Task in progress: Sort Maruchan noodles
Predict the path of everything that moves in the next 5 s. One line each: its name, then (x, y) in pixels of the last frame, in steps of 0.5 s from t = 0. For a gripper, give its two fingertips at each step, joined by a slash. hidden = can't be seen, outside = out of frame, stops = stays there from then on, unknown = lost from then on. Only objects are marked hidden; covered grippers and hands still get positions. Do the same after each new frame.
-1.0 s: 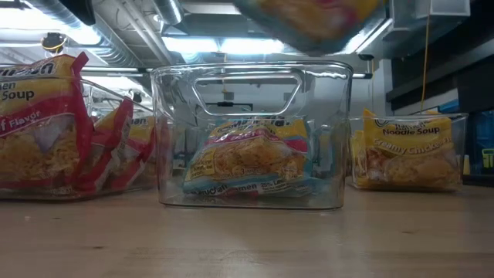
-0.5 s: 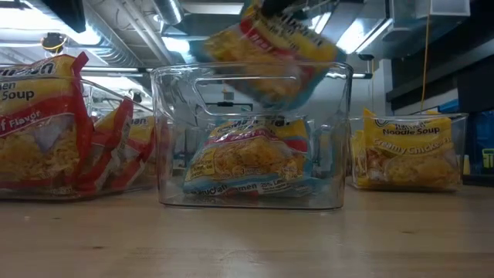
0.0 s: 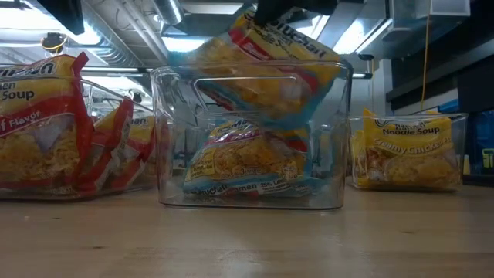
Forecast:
blue-edged beef ramen packet: (260, 69) (257, 84) (249, 111) (252, 137) stops
robot's left gripper: (78, 33)/(72, 29) (78, 33)/(72, 30) (79, 32)/(74, 29) (80, 31)/(75, 28) (80, 31)/(75, 28) (80, 32)/(75, 28) (83, 32)/(78, 29) (83, 32)/(79, 29) (85, 29)/(81, 25) stops
robot's right gripper: (261, 27)/(261, 27) (260, 32)/(260, 32) (229, 58)/(230, 59) (217, 94)/(218, 96) (215, 81)/(221, 92) (247, 6)/(253, 35) outside/(335, 11) (391, 34)/(370, 51) (411, 61)/(394, 70) (414, 63)/(396, 74) (402, 49)/(389, 60)

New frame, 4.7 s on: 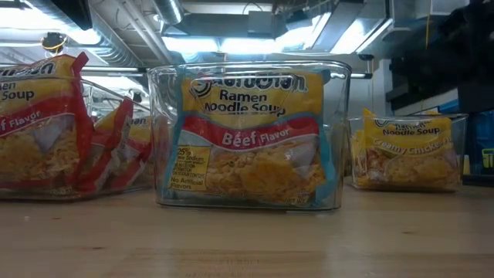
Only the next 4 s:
robot's left gripper: (86, 28)/(82, 24) (87, 27)/(82, 23) (146, 13)/(144, 9) outside (101, 26)/(94, 21) (106, 27)/(100, 22) stops

